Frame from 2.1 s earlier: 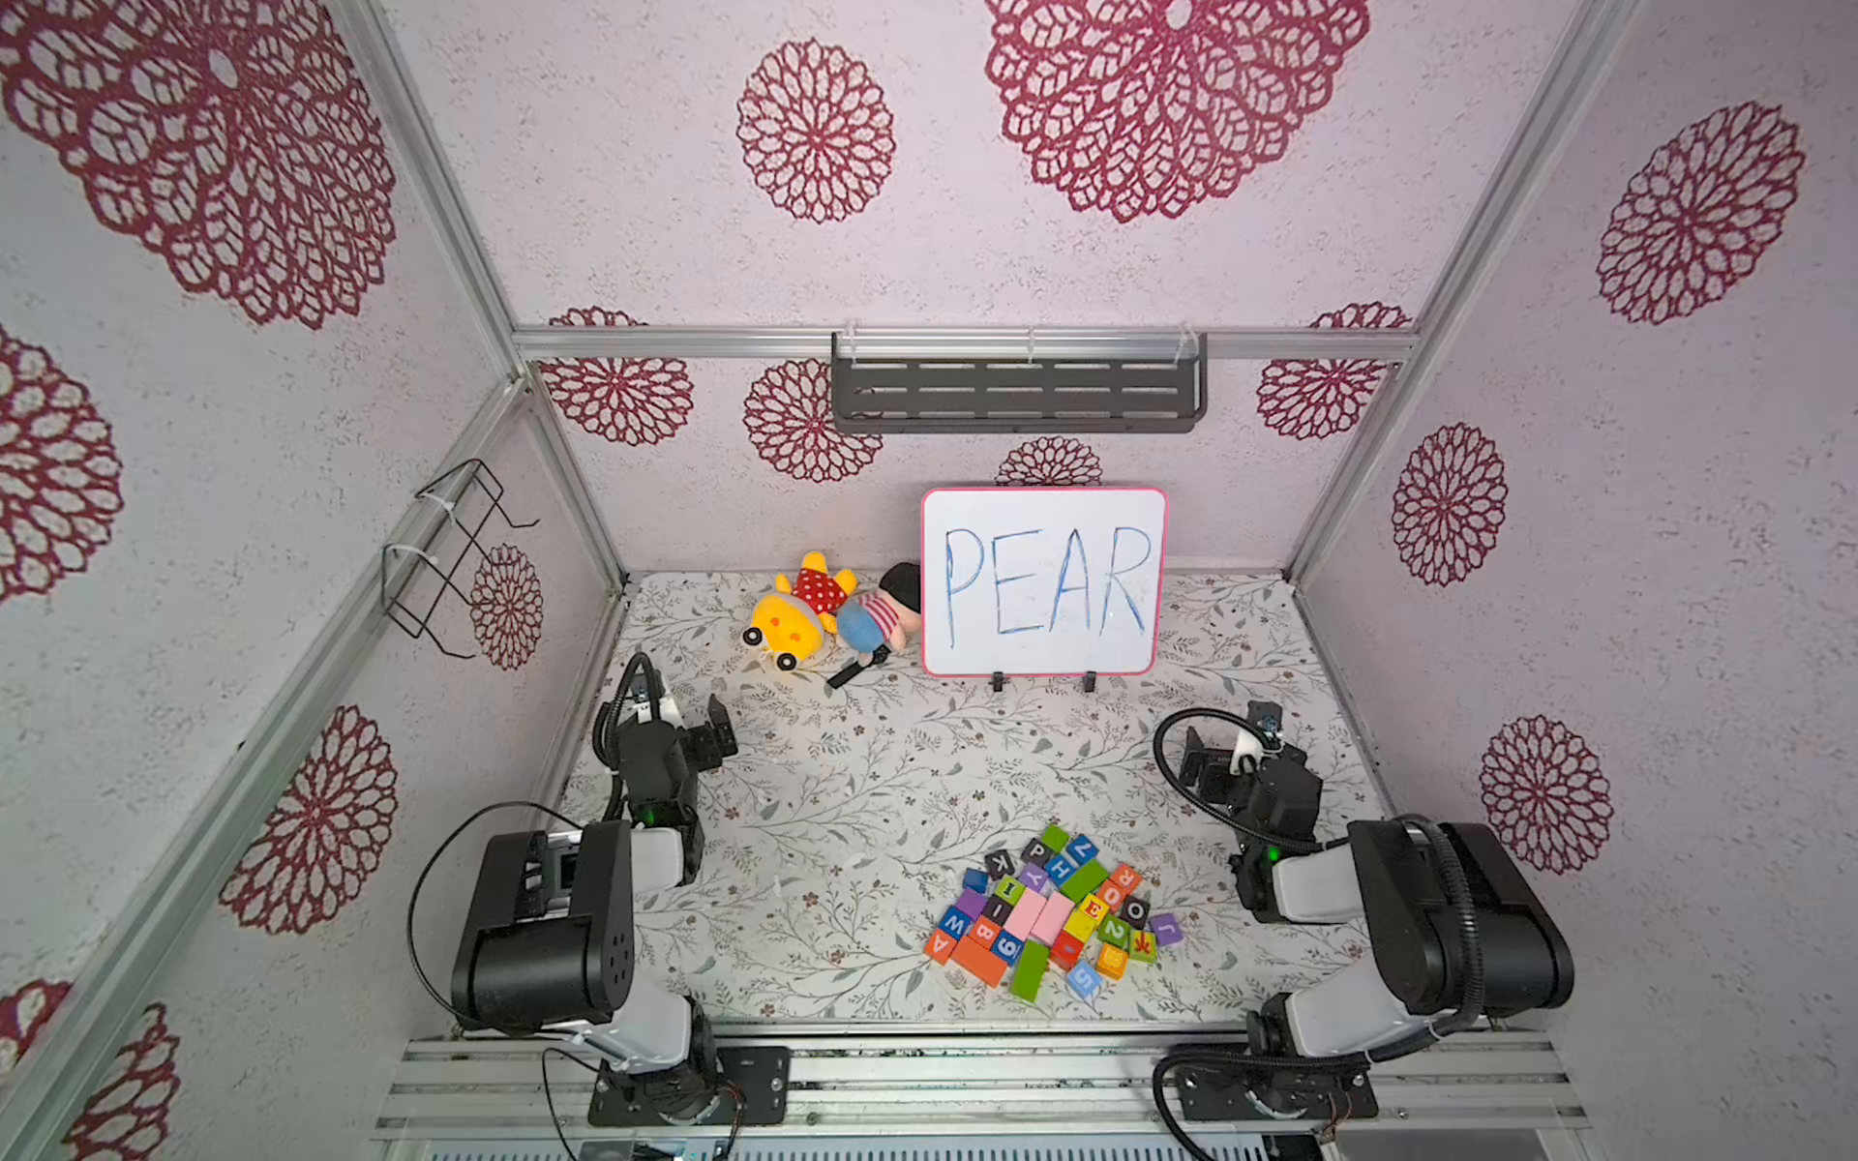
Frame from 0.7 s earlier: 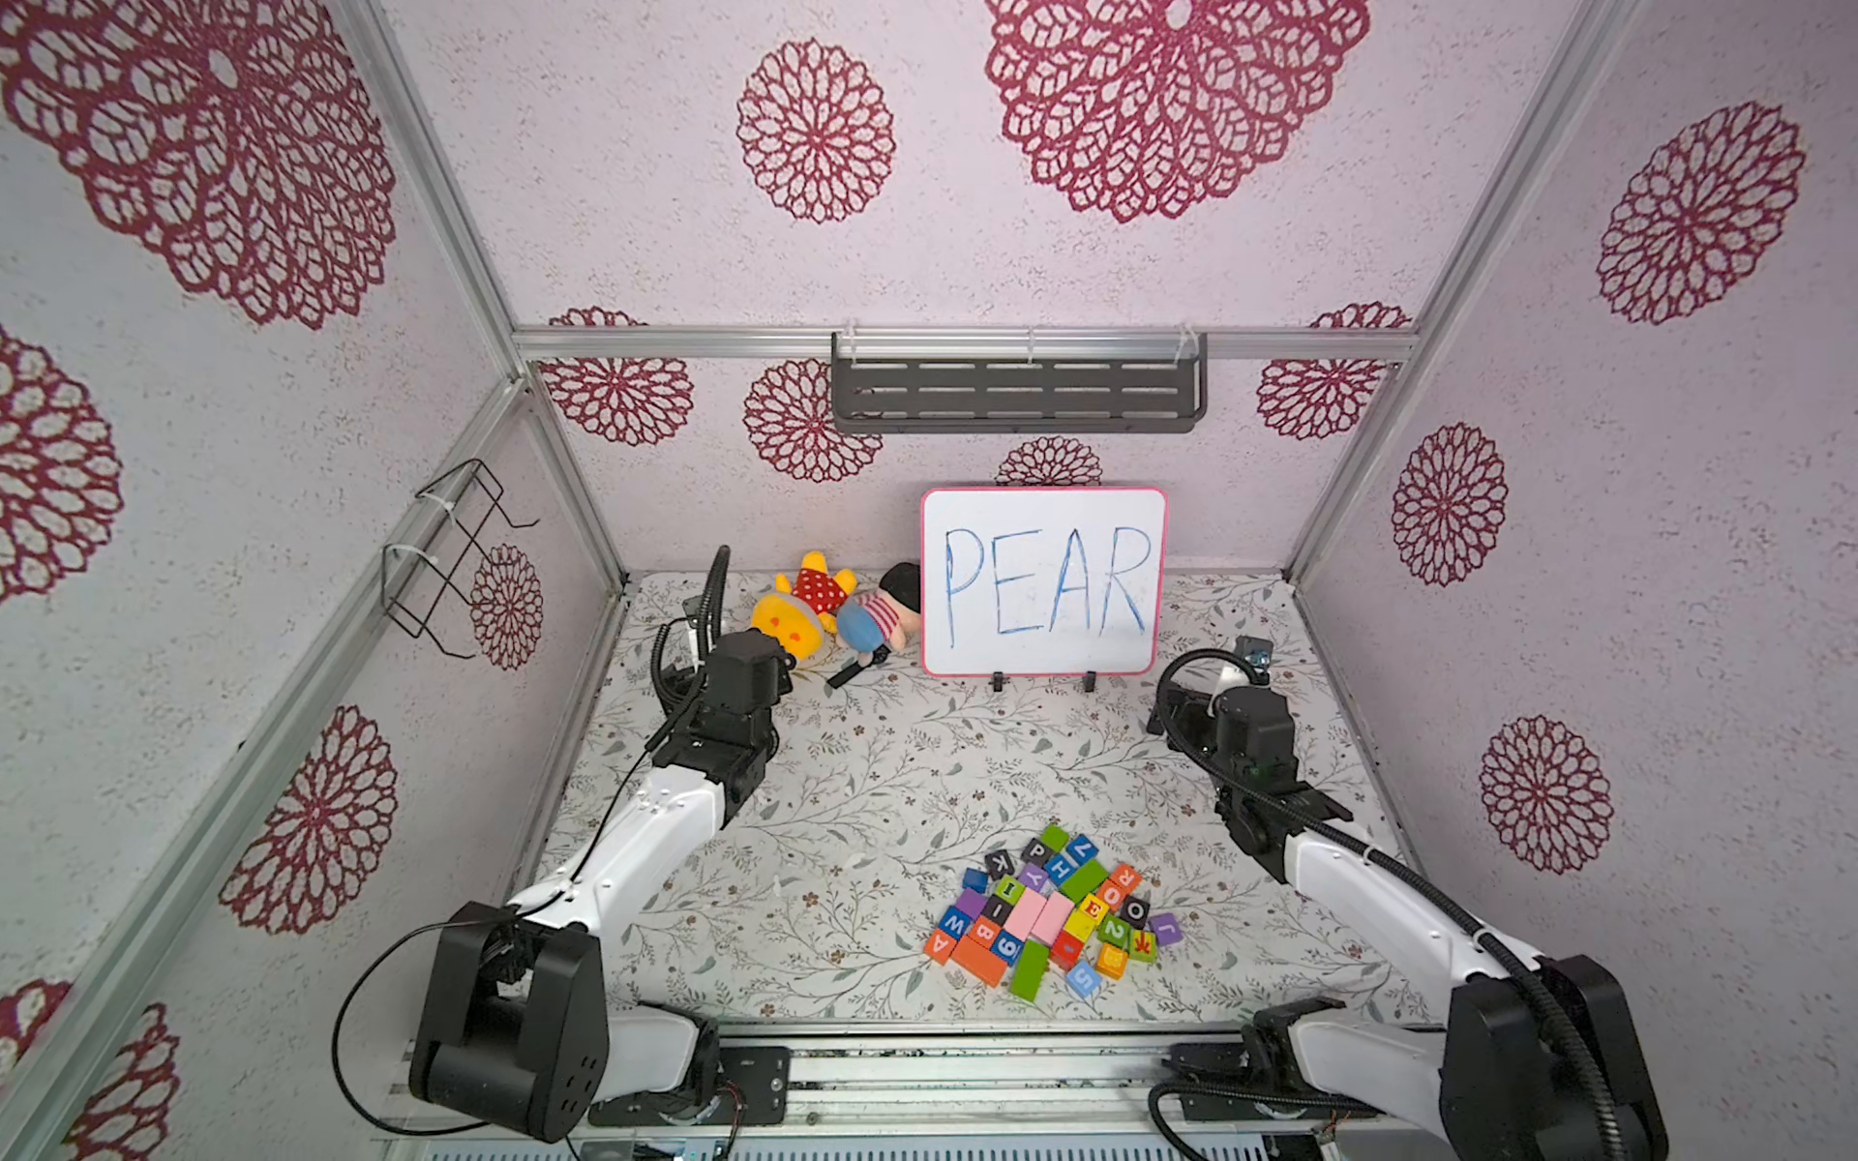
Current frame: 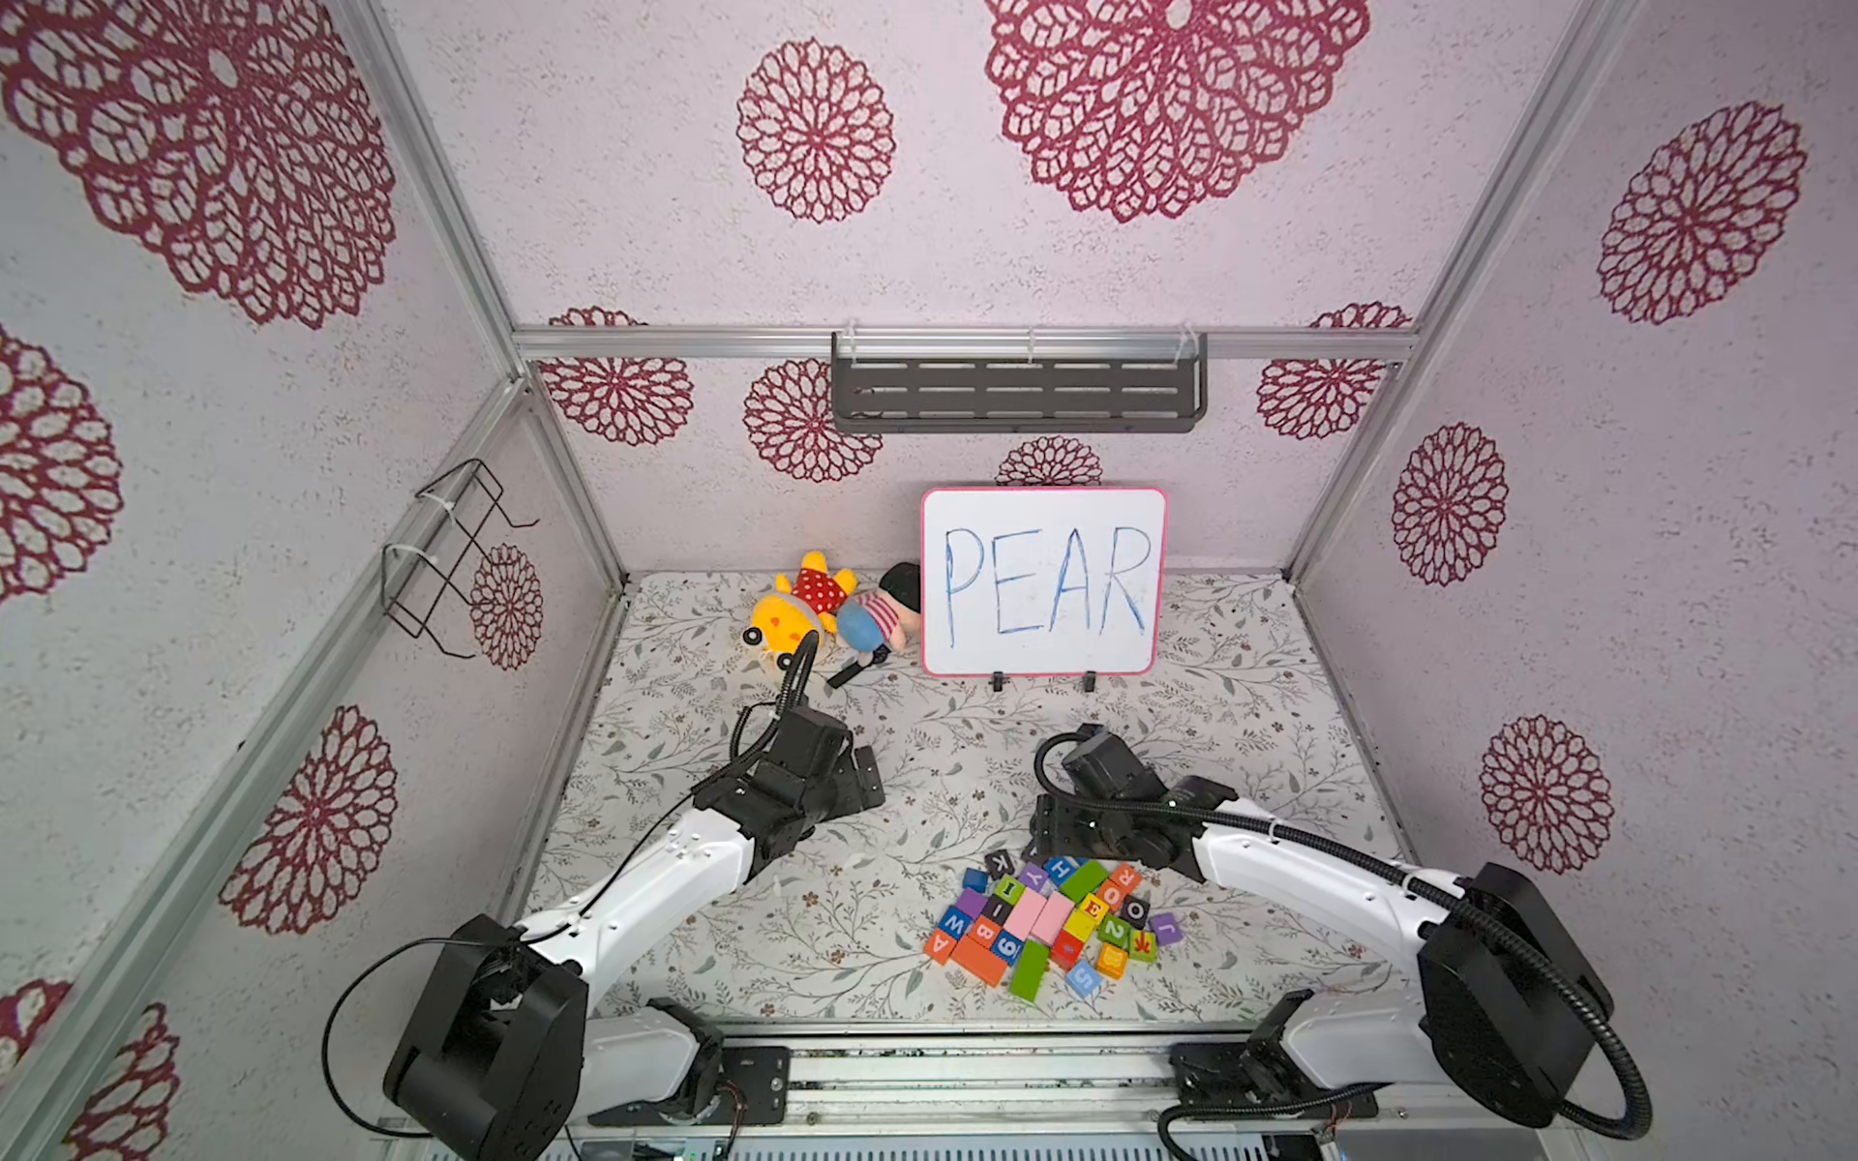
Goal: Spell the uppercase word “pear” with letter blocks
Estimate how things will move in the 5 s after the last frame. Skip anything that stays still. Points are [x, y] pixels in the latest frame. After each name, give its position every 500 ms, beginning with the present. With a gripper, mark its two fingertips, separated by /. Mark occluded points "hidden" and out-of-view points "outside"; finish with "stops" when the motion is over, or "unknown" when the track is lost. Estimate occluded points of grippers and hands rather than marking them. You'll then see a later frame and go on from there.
robot's left gripper: [804, 789]/[874, 770] [816, 797]/[884, 777] [817, 805]/[885, 784] [828, 814]/[894, 794] [836, 816]/[900, 795] stops
robot's right gripper: [1032, 824]/[1083, 828] [1021, 841]/[1050, 843] [1021, 851]/[1049, 854] [1019, 847]/[1049, 853] [1013, 844]/[1043, 849] [1010, 840]/[1040, 843] [1000, 831]/[1034, 835] [985, 808]/[1020, 812] [1001, 828]/[1033, 834] [996, 817]/[1027, 823] [996, 818]/[1023, 821]

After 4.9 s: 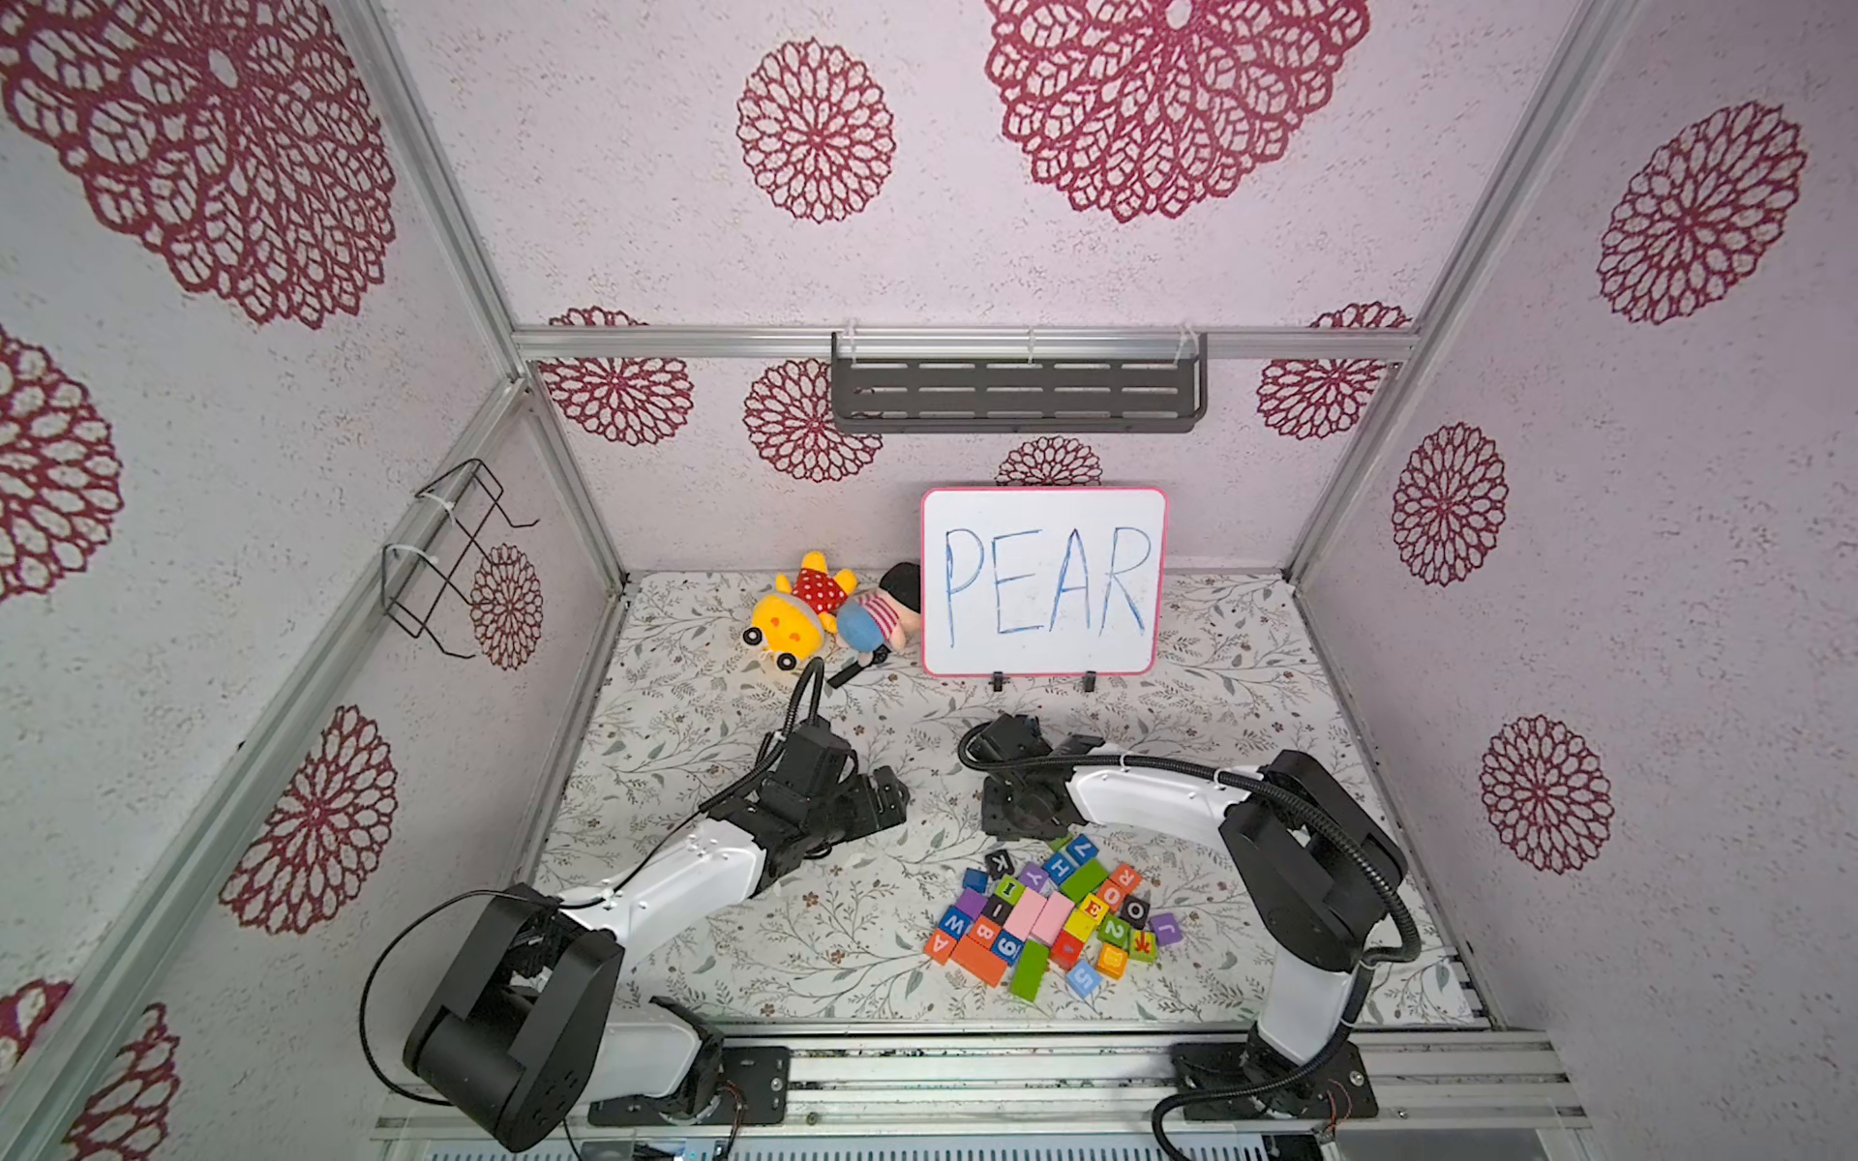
robot's left gripper: [844, 817]/[906, 794] [843, 821]/[905, 797] [854, 769]/[913, 744] [858, 757]/[916, 731] [858, 762]/[916, 736] [858, 763]/[916, 737] [853, 769]/[911, 744] stops
robot's right gripper: [992, 813]/[1021, 816] [1000, 820]/[1021, 821] [981, 761]/[1001, 763] [980, 721]/[998, 722] stops

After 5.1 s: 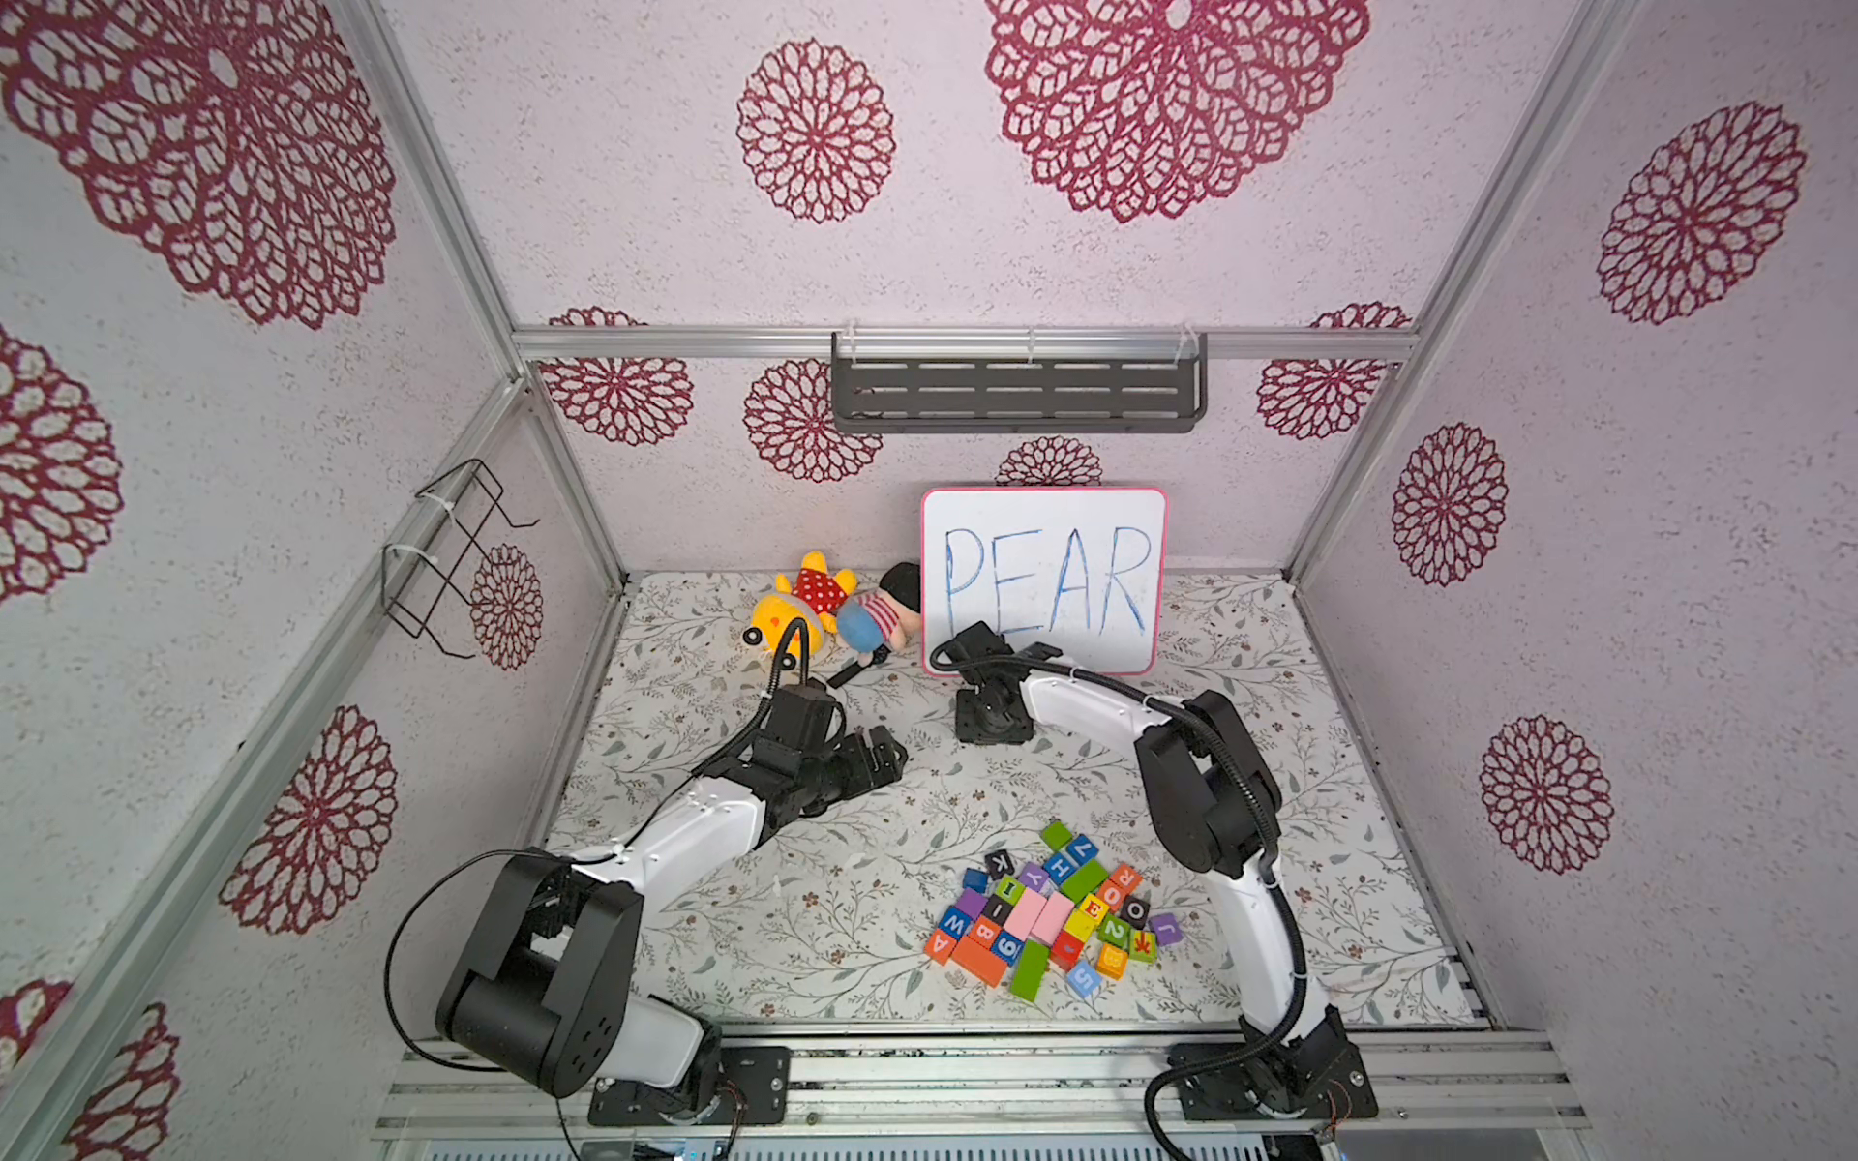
robot's left gripper: [847, 780]/[906, 755] [860, 800]/[923, 780] [898, 822]/[962, 811] [901, 835]/[965, 826] [905, 833]/[968, 825] [906, 835]/[969, 827] [903, 844]/[965, 835] [899, 850]/[961, 839] [902, 849]/[965, 841] [912, 838]/[975, 830] [913, 839]/[976, 830]
robot's right gripper: [968, 722]/[996, 724] [1012, 737]/[1046, 740] [1087, 835]/[1120, 844] [1092, 882]/[1122, 894] [1081, 887]/[1109, 899] [1078, 894]/[1103, 905] [1067, 886]/[1093, 896] [1064, 890]/[1090, 900] [1062, 888]/[1084, 896] stops

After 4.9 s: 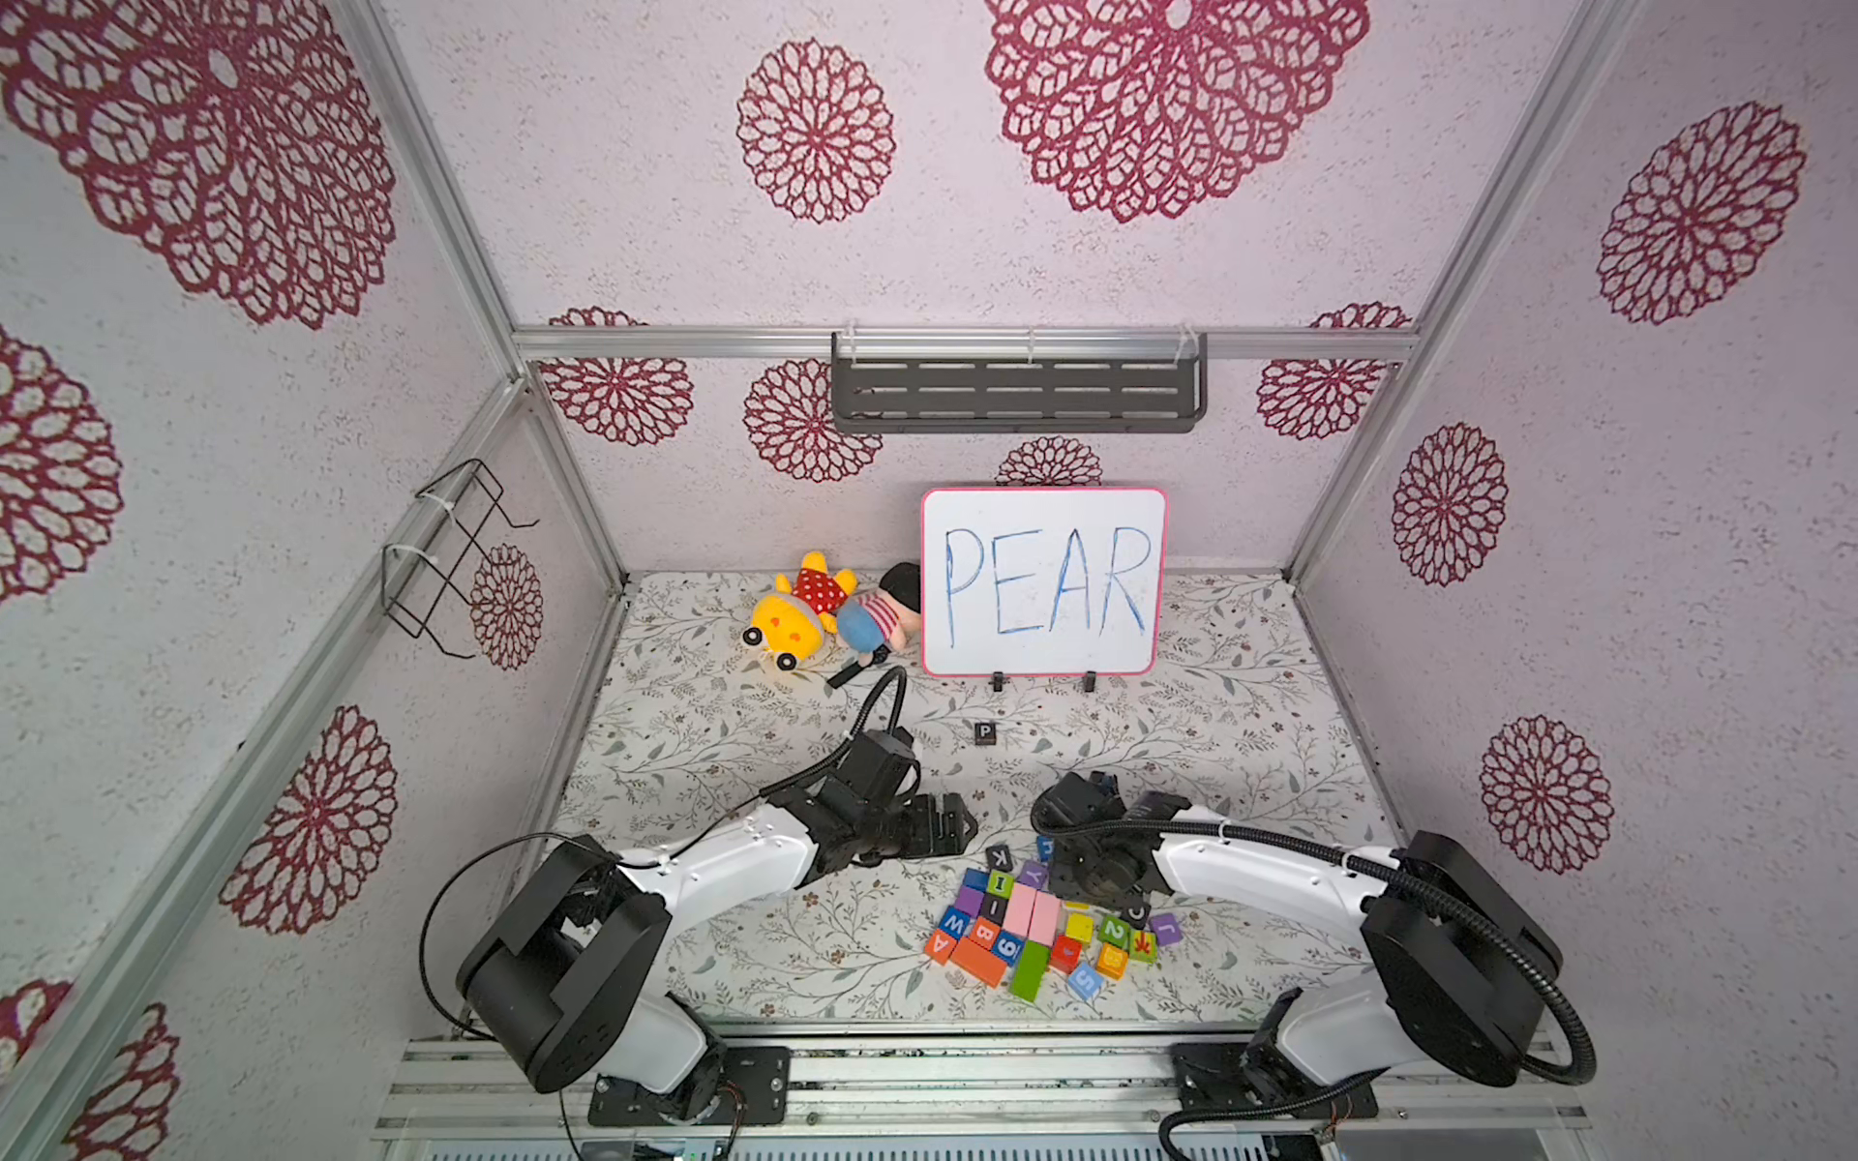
robot's left gripper: [914, 838]/[976, 830] [911, 838]/[975, 830] [910, 838]/[974, 830] [910, 839]/[975, 830] [912, 833]/[976, 825] [916, 788]/[977, 775] stops
robot's right gripper: [1064, 877]/[1087, 882] [1056, 875]/[1086, 882] [1062, 884]/[1093, 890] [1068, 886]/[1089, 891] [1060, 861]/[1082, 865] [1034, 793]/[1054, 796] [1022, 733]/[1041, 735] [1008, 724]/[1027, 725] stops

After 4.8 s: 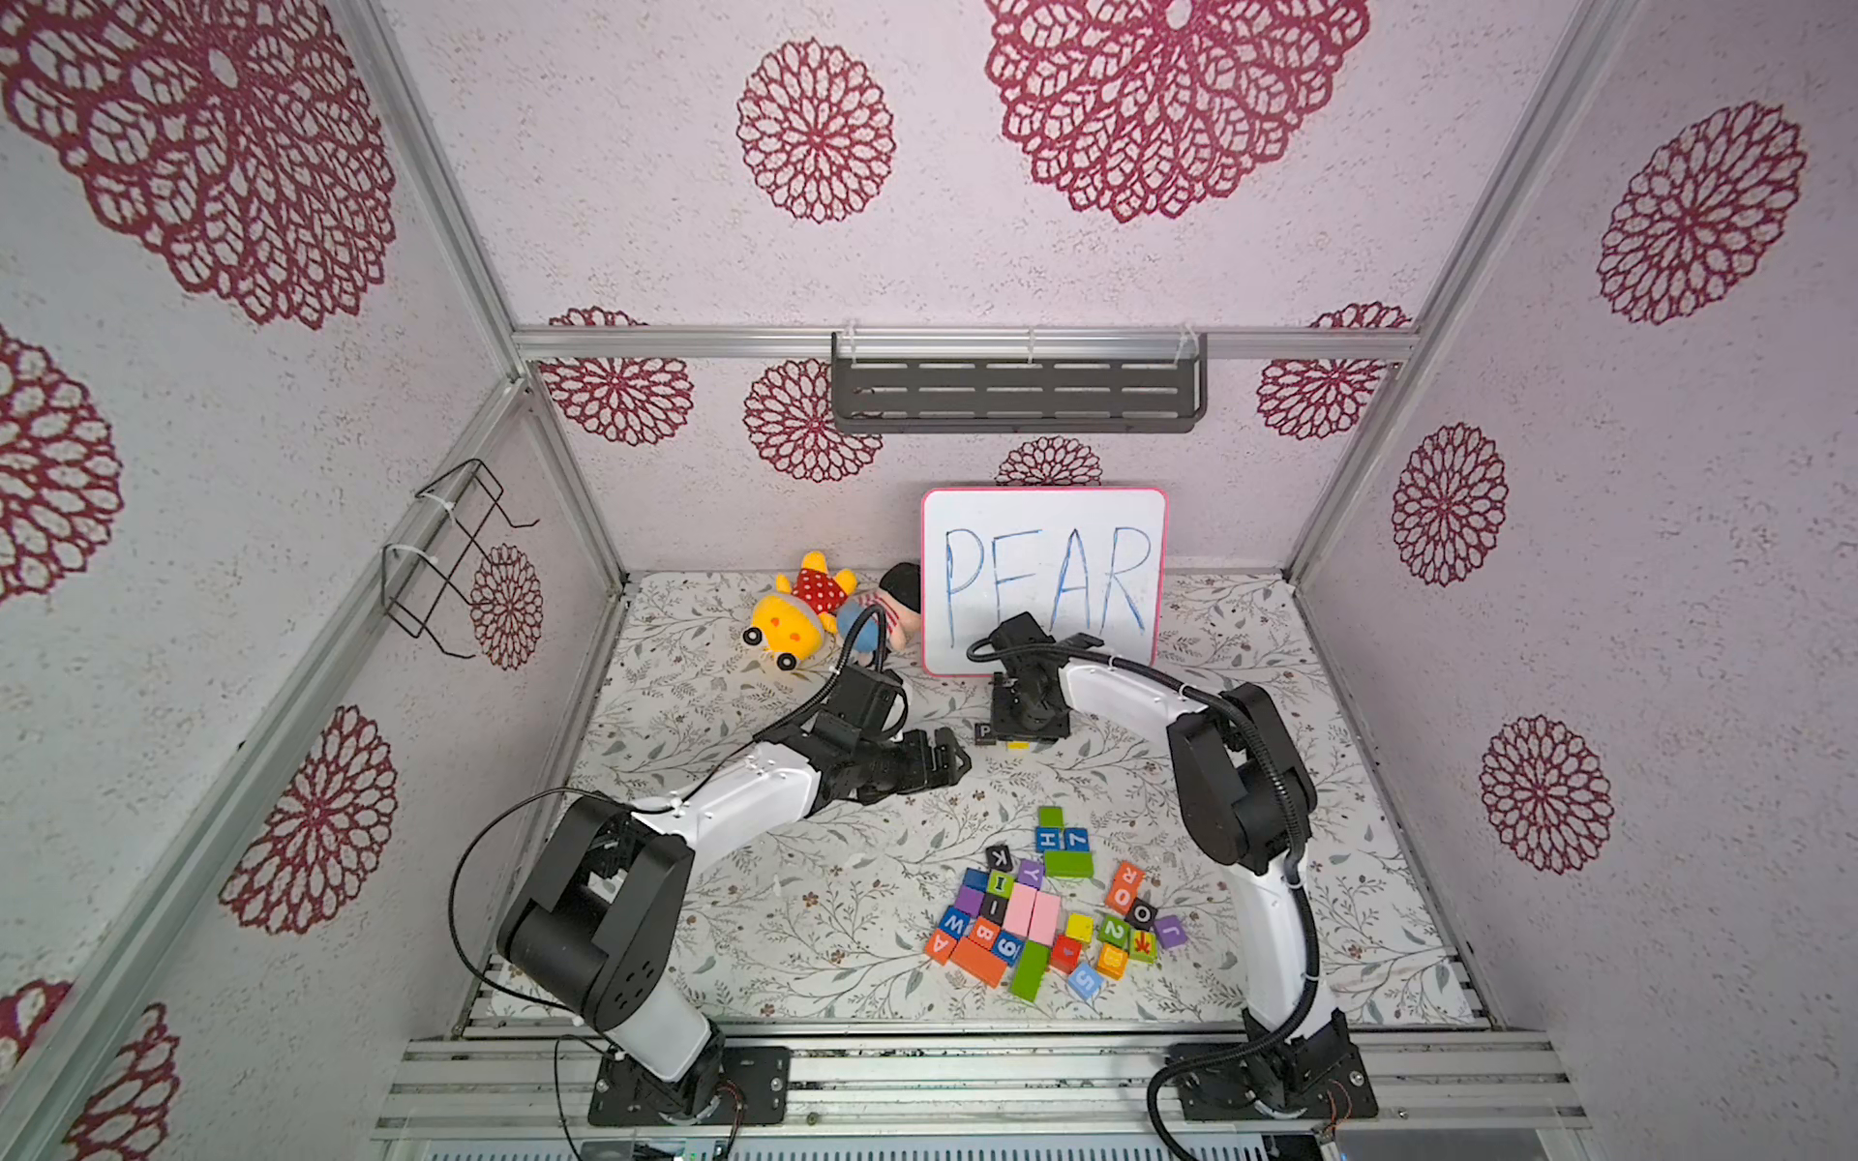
robot's left gripper: [908, 779]/[968, 764] [909, 780]/[968, 765] [903, 790]/[963, 776] [908, 813]/[971, 803] [910, 849]/[973, 840] [877, 891]/[942, 872] [838, 925]/[901, 890] stops
robot's right gripper: [1004, 725]/[1027, 727] [1001, 718]/[1027, 720] [1008, 712]/[1038, 714] [1039, 789]/[1070, 789] [1073, 859]/[1104, 856] [963, 923]/[986, 908] [939, 959]/[958, 940] [930, 946]/[946, 928] [914, 934]/[931, 913] [928, 949]/[949, 924] [924, 949]/[943, 927]

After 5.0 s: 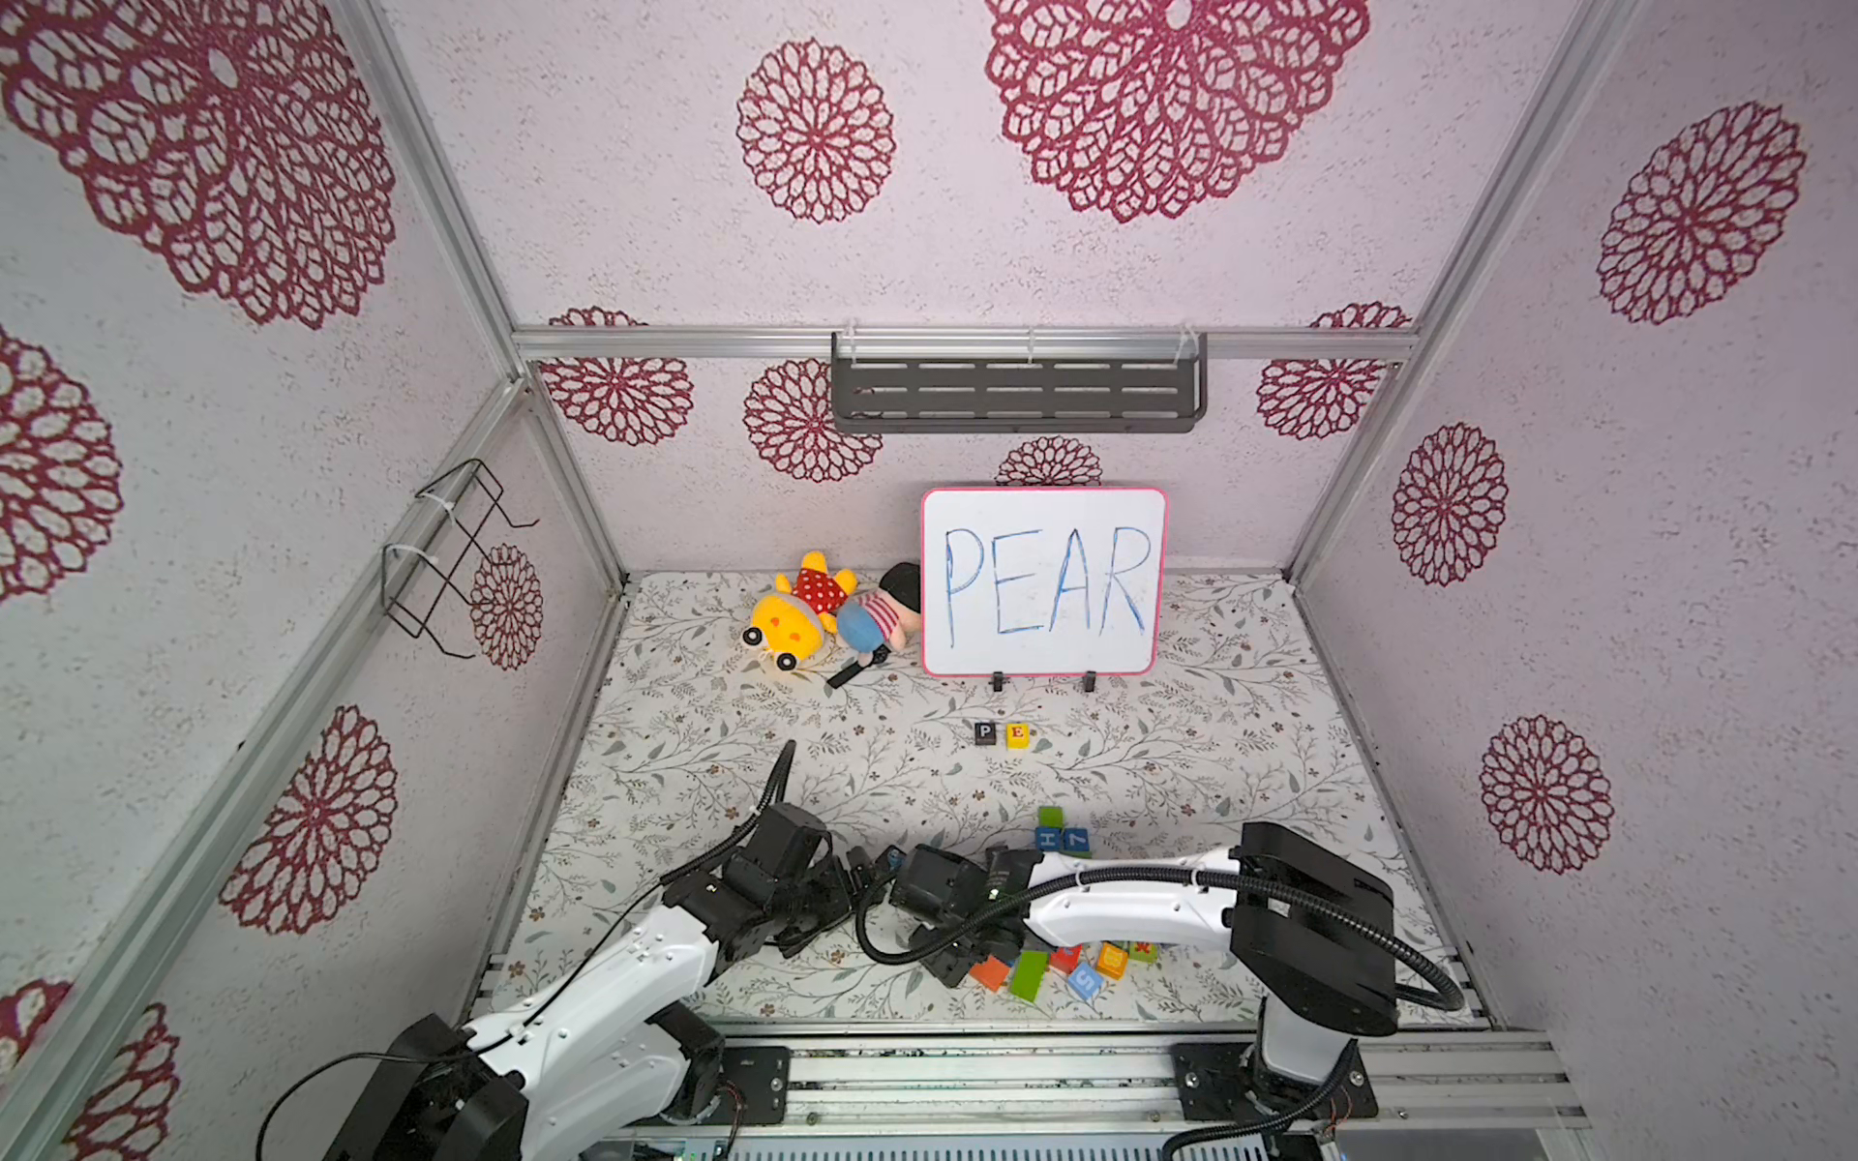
orange letter A block: hidden hidden hidden [1089, 766] [1084, 761] [1080, 758] hidden [1074, 755] [1074, 755] [1063, 735] [1056, 730]
robot's left gripper: [828, 921]/[888, 884] [824, 918]/[884, 880] [861, 813]/[924, 785] [900, 770]/[962, 747] [907, 770]/[968, 747] stops
robot's right gripper: [924, 949]/[943, 927] [919, 940]/[934, 922] [990, 801]/[1010, 794] [1082, 749]/[1101, 757] [1075, 740]/[1092, 750] [1062, 737]/[1094, 757] [1045, 742]/[1082, 749] [1050, 743]/[1093, 737] [1058, 739]/[1078, 737] [1050, 711]/[1068, 712] [1040, 711]/[1059, 712]

